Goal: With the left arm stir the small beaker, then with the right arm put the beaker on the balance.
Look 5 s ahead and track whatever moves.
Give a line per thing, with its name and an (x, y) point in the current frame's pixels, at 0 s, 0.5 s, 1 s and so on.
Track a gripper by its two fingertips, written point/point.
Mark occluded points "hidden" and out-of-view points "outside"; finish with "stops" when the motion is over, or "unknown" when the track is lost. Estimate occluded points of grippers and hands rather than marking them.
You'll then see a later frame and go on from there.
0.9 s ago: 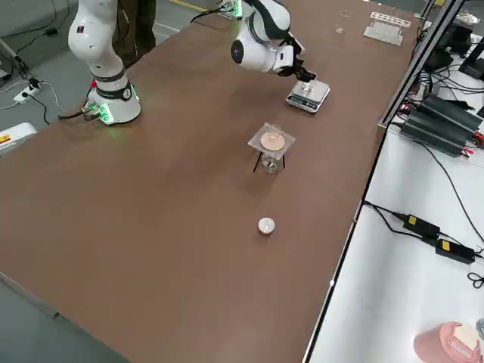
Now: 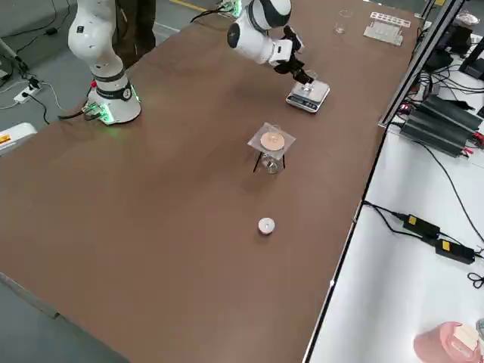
robot's right gripper: (310, 80)/(301, 66) (311, 75)/(303, 60) (313, 68)/(306, 51) (316, 57)/(311, 38) (320, 50)/(319, 27) (319, 47)/(322, 23) (323, 41)/(320, 20) (316, 34)/(317, 15) (302, 38)/(309, 21) (284, 41)/(298, 26) (266, 46)/(285, 32)

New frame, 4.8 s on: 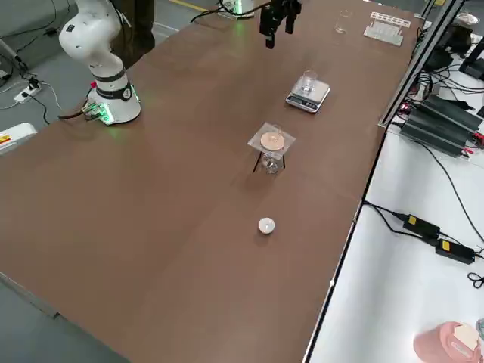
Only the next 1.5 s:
robot's right gripper: (272, 45)/(289, 32) (264, 48)/(281, 34) (259, 57)/(274, 41) (252, 63)/(267, 47)

